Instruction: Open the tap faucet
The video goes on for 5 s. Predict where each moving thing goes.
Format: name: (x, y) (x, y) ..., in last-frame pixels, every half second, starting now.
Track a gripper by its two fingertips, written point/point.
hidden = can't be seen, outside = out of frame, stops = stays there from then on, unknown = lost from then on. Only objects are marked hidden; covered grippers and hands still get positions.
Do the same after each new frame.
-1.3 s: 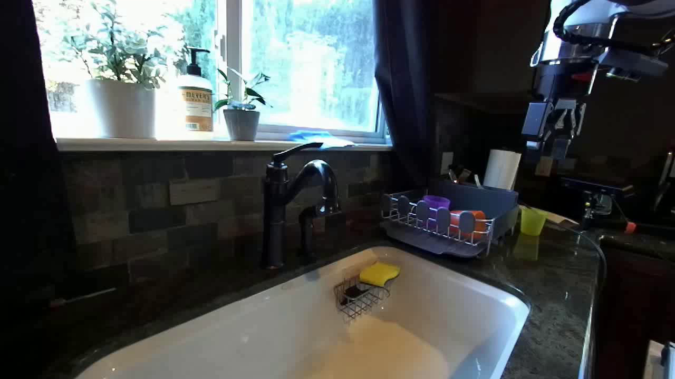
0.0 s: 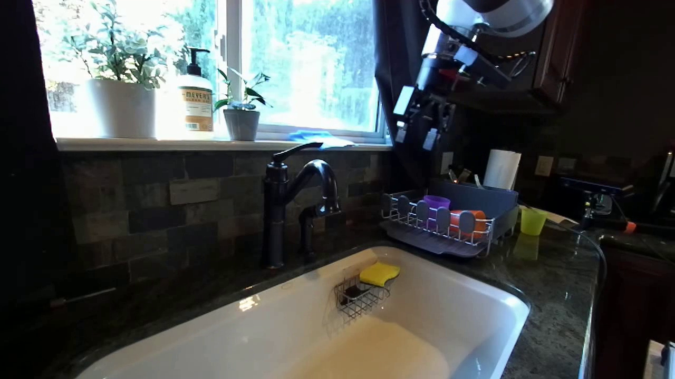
black robot gripper: (399, 141)/(427, 148) (374, 129)/(404, 136) (342, 125)/(368, 140) (330, 115)/(360, 137) (318, 105)/(351, 134) (308, 112)/(342, 143) (295, 117)/(327, 149) (287, 119)/(318, 152) (277, 107)/(307, 145) (270, 99)/(299, 138) (282, 80)/(315, 116)

